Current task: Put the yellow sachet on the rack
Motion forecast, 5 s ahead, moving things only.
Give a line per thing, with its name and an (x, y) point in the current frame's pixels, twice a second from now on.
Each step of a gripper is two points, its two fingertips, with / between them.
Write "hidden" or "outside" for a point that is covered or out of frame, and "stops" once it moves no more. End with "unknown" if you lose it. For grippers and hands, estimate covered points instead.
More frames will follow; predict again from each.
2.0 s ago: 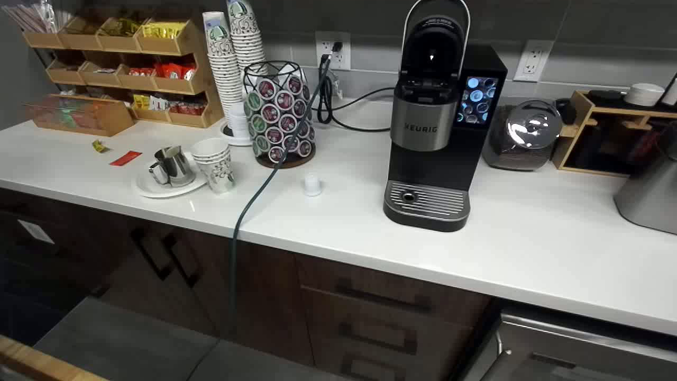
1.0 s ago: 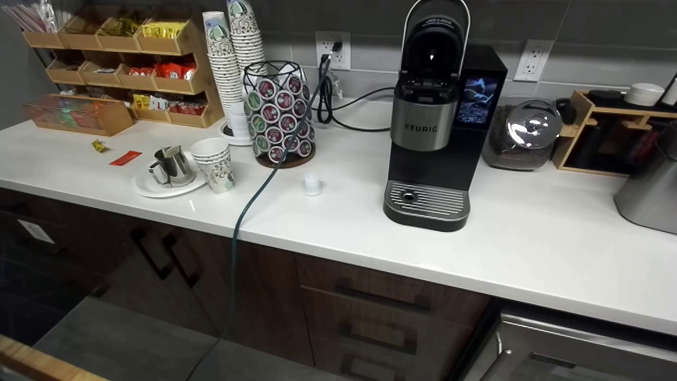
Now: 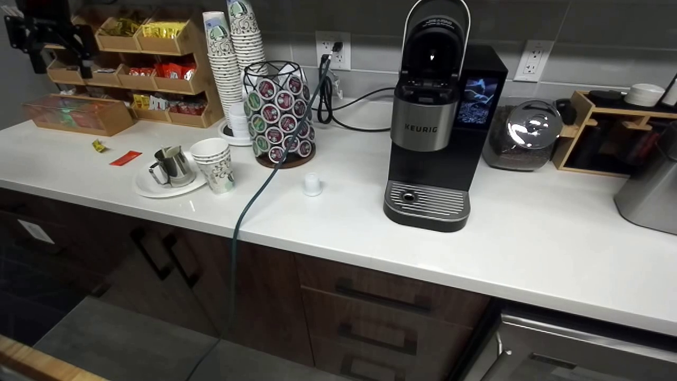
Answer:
gripper: (89, 79)/(46, 75) (107, 75)/(66, 74) (135, 94)/(100, 100) (124, 116)/(90, 121) (122, 120)/(89, 126) (131, 135)/(101, 143) (121, 139)/(94, 145) (112, 143)/(93, 145) (109, 151)/(89, 151) (97, 150)/(97, 150) (108, 148)/(90, 148)

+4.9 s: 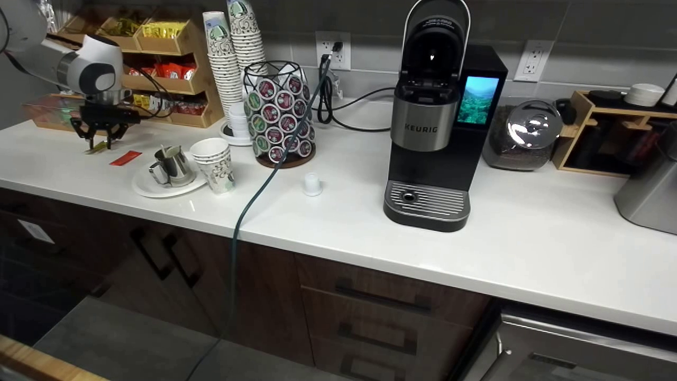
gripper: (109, 148)/(93, 149) (110, 145)/(81, 144) (114, 147)/(81, 142) (112, 140)/(79, 137) (118, 132)/(88, 137) (119, 127)/(89, 133) (123, 131)/(100, 134) (113, 137)/(96, 138) (111, 138)/(104, 139) (110, 139)/(110, 139) (106, 131)/(103, 131)

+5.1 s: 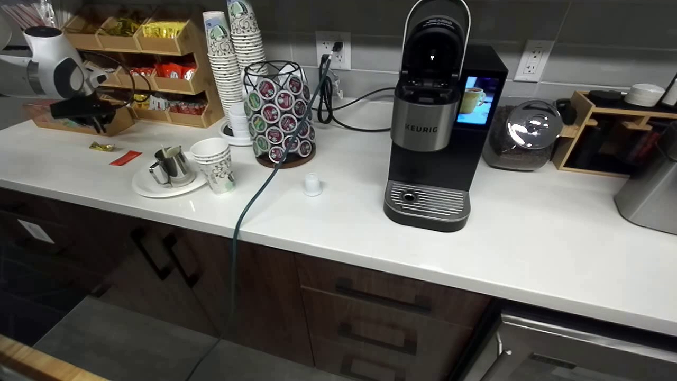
yellow sachet: (102, 147) (102, 147) (102, 147) (102, 147) (102, 147) (102, 147) (102, 147) (102, 147) (102, 147) (99, 143) (99, 128)
gripper: (105, 131)/(100, 132) (103, 140)/(78, 144) (122, 142)/(89, 148) (117, 142)/(85, 148) (115, 142)/(89, 150) (120, 141)/(99, 147) (124, 144)/(108, 149) (121, 146)/(105, 150) (118, 148)/(108, 150) (107, 148)/(107, 148) (105, 122)/(105, 122)

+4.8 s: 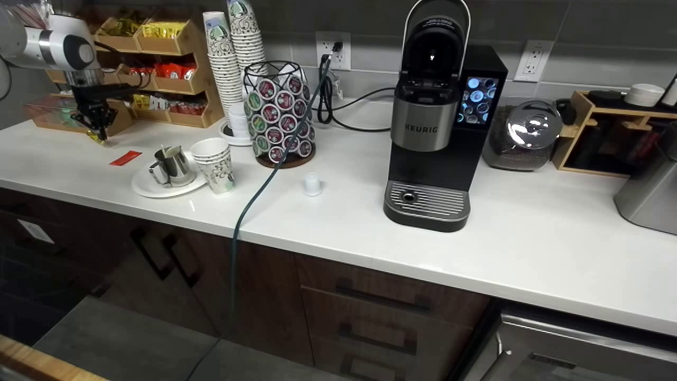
yellow sachet: (96, 138) (102, 115) (108, 92) hidden hidden hidden hidden hidden hidden hidden hidden
gripper: (105, 139)/(105, 139) (110, 97)/(109, 97) (117, 91)/(117, 92) (83, 85)/(83, 85) (71, 54)/(70, 54) (78, 29)/(77, 29) (86, 3)/(85, 3) (109, 0)/(109, 1) (119, 5)/(119, 5) (125, 12)/(118, 14) (122, 6)/(99, 10)

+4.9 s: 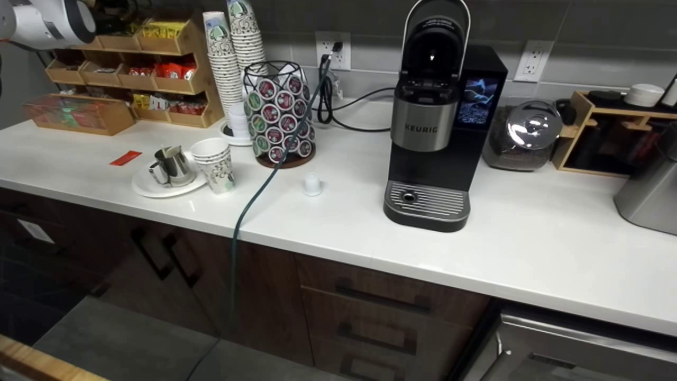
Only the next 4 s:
gripper: (125, 6)/(104, 10) (117, 7)/(94, 16) outside outside (117, 8)/(92, 15) (116, 23)/(91, 29) (120, 14)/(95, 23) (120, 32)/(97, 43) (103, 63)/(73, 72)

